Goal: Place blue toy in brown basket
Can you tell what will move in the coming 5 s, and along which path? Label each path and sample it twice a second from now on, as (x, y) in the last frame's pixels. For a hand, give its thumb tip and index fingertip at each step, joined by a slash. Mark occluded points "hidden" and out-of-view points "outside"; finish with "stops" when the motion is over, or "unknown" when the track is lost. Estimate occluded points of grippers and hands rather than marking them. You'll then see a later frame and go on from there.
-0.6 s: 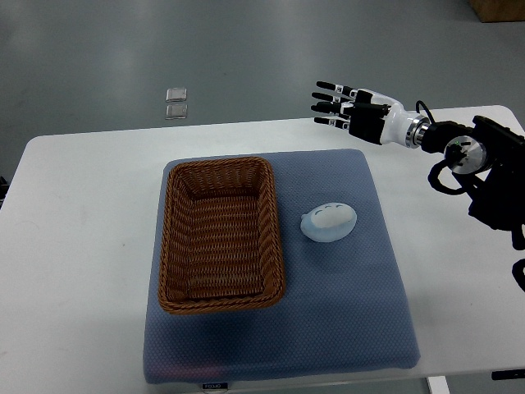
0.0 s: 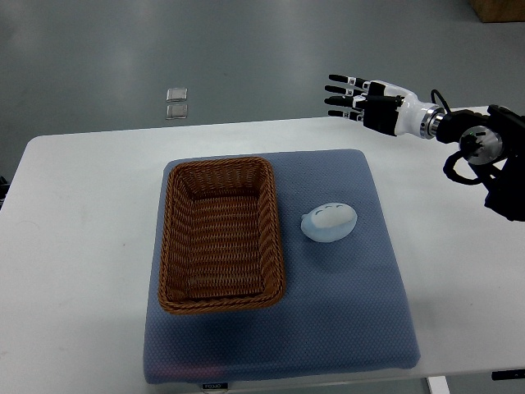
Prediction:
light blue plush toy: (329, 222) (329, 222) (329, 222) (329, 222) (329, 222) (328, 222) (328, 222) (316, 202) (237, 186) (206, 212) (200, 239)
white and black robot hand: (327, 101)/(330, 77) (329, 146)/(318, 113) (331, 191)/(306, 148) (333, 229)/(297, 178) (336, 237)/(300, 188) (336, 239)/(306, 203) (332, 234)/(313, 206) (319, 211)/(301, 186) (241, 195)/(219, 170) (209, 220)/(189, 197) (214, 237)/(180, 197)

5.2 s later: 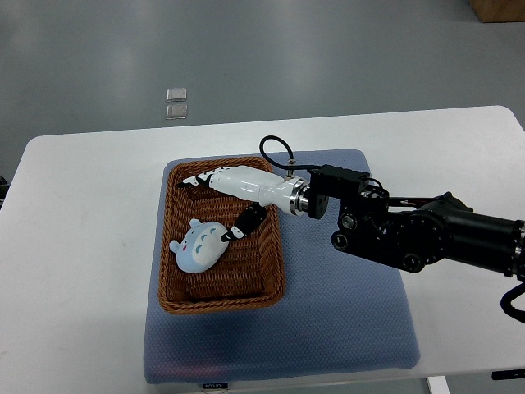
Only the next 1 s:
light blue plush toy: (201, 246) (206, 252) (211, 259)
white and black robot hand: (223, 239)/(178, 185) (257, 189)/(231, 151) (290, 140)/(284, 117)

